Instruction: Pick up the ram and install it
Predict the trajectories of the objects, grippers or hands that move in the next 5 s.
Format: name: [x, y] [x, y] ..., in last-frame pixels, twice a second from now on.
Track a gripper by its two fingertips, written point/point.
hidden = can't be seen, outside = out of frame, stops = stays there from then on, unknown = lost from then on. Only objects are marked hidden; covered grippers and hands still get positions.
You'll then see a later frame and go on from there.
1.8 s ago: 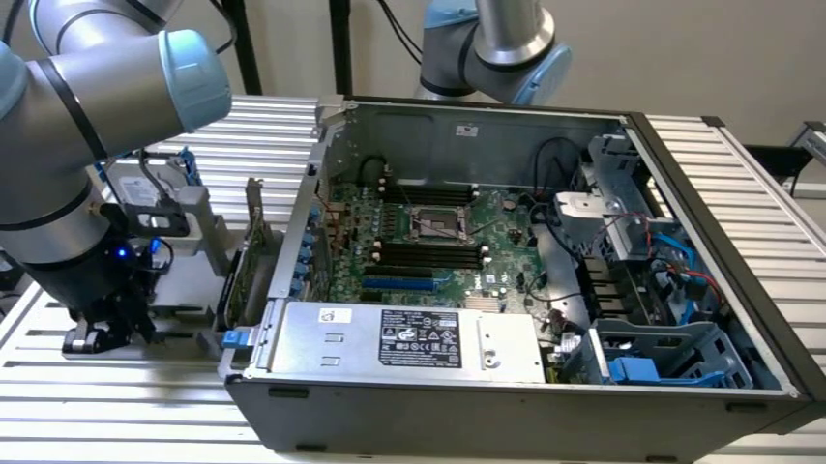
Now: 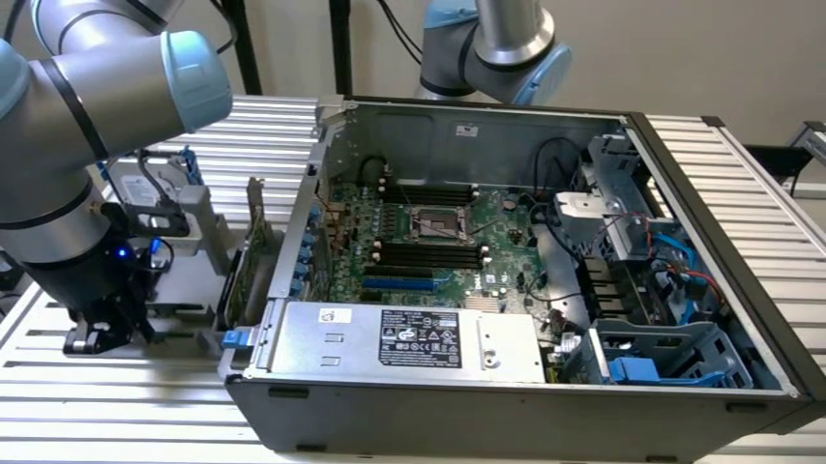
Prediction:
green RAM stick: [138, 339] [138, 339] [138, 339] [138, 339] [138, 339] [138, 339] [138, 339] [136, 337] [131, 333] [123, 322] [114, 310]
gripper: [143, 337]/[141, 340] [142, 338]/[141, 341] [142, 338]/[141, 341] [142, 339]/[141, 342] [142, 340]/[140, 342] [141, 340]/[140, 343] [141, 340]/[140, 343] [140, 338]/[139, 341] [137, 334]/[136, 337] [131, 326]/[129, 329] [122, 314]/[121, 317]

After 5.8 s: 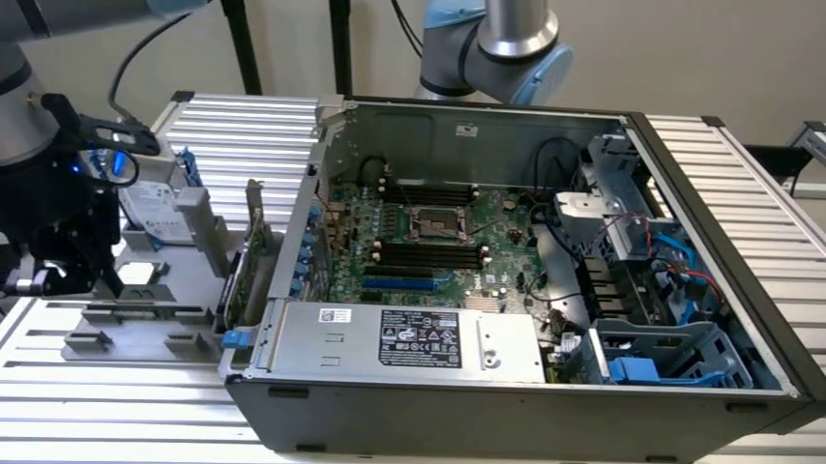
green RAM stick: [101, 293] [97, 281] [100, 265] [110, 252] [124, 240] [146, 230] [168, 220] [194, 212] [220, 204] [248, 200] [277, 198]
gripper: [112, 293]/[111, 296] [110, 278]/[109, 281] [113, 264]/[111, 267] [119, 250]/[118, 253] [134, 239]/[133, 242] [157, 228]/[156, 231] [181, 218]/[180, 221] [208, 209]/[207, 212] [234, 201]/[233, 204] [261, 197]/[261, 200] [288, 195]/[288, 198]

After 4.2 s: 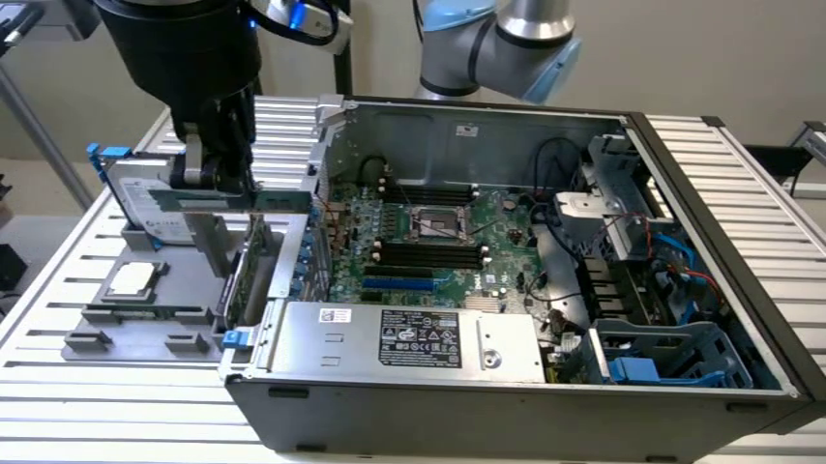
green RAM stick: [231, 201] [260, 199] [288, 197] [313, 196] [338, 195] [363, 193] [388, 192] [400, 183] [411, 173] [418, 171] [425, 170]
gripper: [245, 199]/[244, 202] [272, 196]/[272, 199] [299, 195]/[298, 198] [325, 194]/[325, 197] [351, 193]/[351, 196] [378, 193]/[378, 196] [399, 190]/[399, 193] [410, 180]/[410, 182] [419, 170]/[420, 173] [430, 167]/[431, 170] [436, 167]/[436, 170]

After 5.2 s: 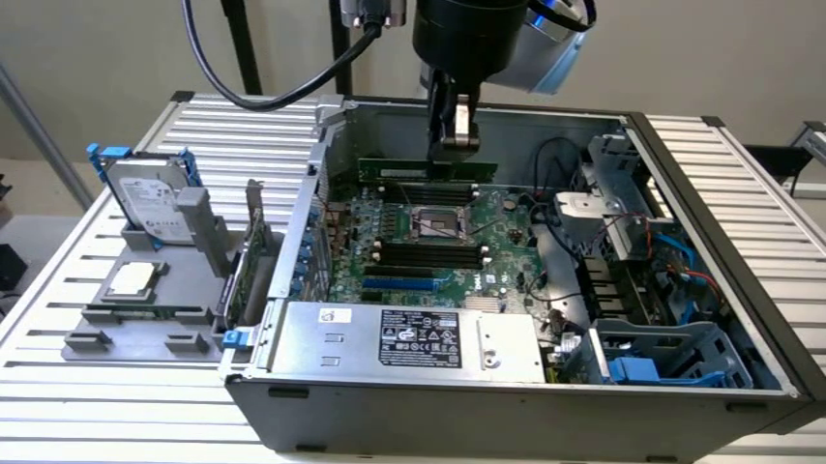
green RAM stick: [427, 170] [427, 170] [427, 170] [427, 170] [430, 169] [434, 169] [437, 168] [439, 169] [441, 170] stops

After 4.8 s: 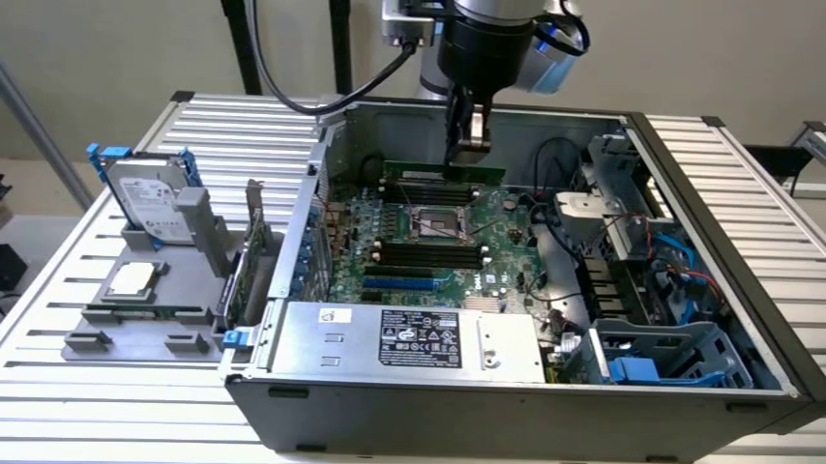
green RAM stick: [444, 174] [443, 178] [442, 183] [441, 191] [440, 198] [439, 205] [438, 212] [437, 220] [435, 228] [434, 233] [433, 238]
gripper: [451, 171]/[451, 173] [451, 176]/[451, 178] [449, 182]/[449, 184] [448, 187]/[448, 189] [446, 193]/[447, 195] [446, 200]/[446, 202] [445, 210]/[445, 212] [444, 218]/[444, 220] [441, 223]/[442, 226] [440, 229]/[440, 231] [439, 234]/[439, 236]

